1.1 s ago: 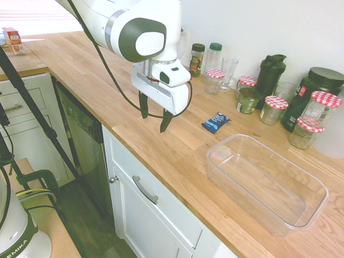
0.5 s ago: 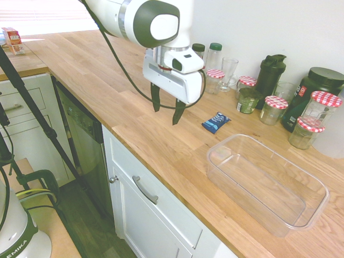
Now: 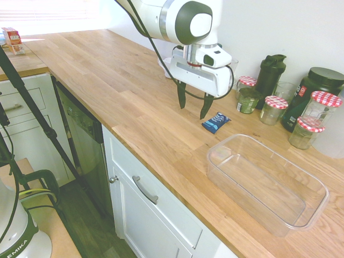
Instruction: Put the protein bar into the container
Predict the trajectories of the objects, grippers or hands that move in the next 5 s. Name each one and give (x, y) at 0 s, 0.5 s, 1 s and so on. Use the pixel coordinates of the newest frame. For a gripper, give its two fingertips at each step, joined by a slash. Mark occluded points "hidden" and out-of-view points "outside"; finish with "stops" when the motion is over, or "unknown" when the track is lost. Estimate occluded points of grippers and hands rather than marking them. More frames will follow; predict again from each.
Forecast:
blue protein bar: (216, 123) (216, 123) (216, 123) (216, 123) (216, 123) (216, 123) (216, 122) (217, 118) (226, 107) (236, 117) (241, 142)
gripper: (202, 117)/(184, 107) (213, 120)/(196, 111) (218, 122)/(201, 113) (222, 125)/(205, 116) (222, 126)/(204, 118) (220, 128)/(203, 120) (216, 125)/(208, 121) (216, 123)/(210, 120) (224, 104)/(217, 101) (236, 120)/(228, 116) (240, 148)/(232, 142)

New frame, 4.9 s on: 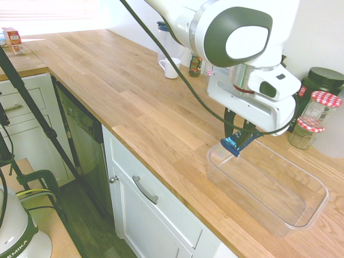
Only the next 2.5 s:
blue protein bar: (241, 141) (245, 150) (248, 156) (249, 161) (246, 166) (244, 168)
gripper: (239, 145)/(231, 139) (241, 159)/(233, 153) (246, 162)/(238, 156) (247, 166)/(239, 160) (244, 172)/(236, 166) (243, 174)/(235, 167)

